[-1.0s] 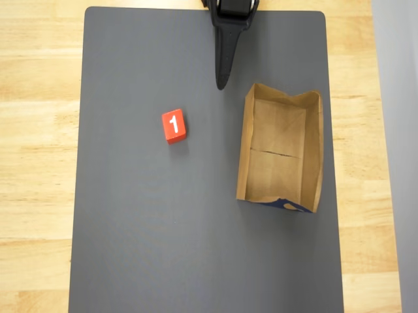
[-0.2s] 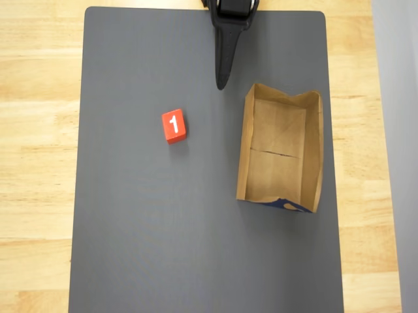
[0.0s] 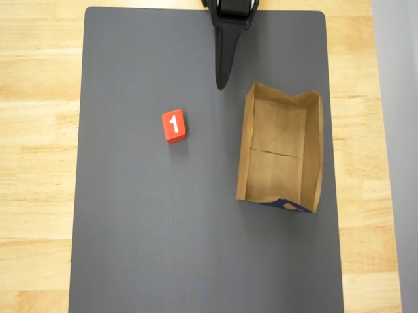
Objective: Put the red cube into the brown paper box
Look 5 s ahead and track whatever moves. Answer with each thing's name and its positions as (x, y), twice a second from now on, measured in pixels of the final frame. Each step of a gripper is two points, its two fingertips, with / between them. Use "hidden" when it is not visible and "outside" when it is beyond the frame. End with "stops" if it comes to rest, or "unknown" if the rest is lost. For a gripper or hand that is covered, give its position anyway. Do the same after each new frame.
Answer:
black robot gripper: (221, 89)/(220, 86) (221, 89)/(220, 86) (221, 89)/(220, 86) (221, 89)/(220, 86) (221, 89)/(220, 86) (216, 92)/(215, 83) (211, 95)/(209, 80) (205, 99)/(203, 77) (190, 115)/(189, 82) (177, 135)/(176, 96) (173, 147)/(169, 109)

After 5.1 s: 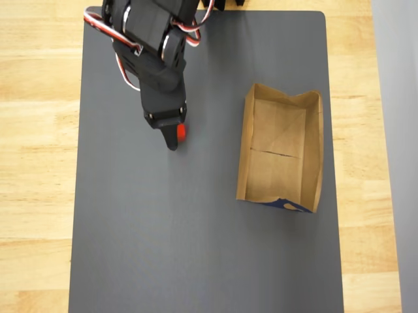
red cube: (174, 126) (174, 126) hidden (169, 136) (205, 136) (255, 129) (281, 138) (271, 170) (266, 170) stops
black robot gripper: (173, 149)/(168, 111) (179, 154)/(170, 117) (174, 144)/(169, 118) (176, 151)/(167, 124) (214, 155)/(201, 123) (265, 149)/(250, 116) (294, 147)/(277, 116) (288, 154)/(274, 126) (246, 145)/(240, 128) (220, 127)/(220, 121) (220, 101)/(219, 97)

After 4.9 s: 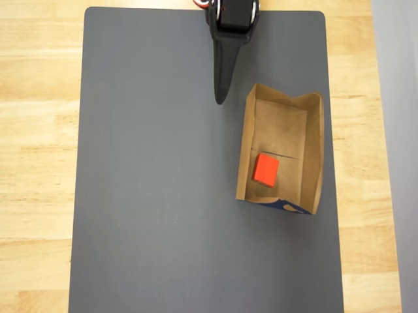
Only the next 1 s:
black robot gripper: (219, 104)/(219, 100) (222, 89)/(221, 87) (222, 89)/(221, 87)

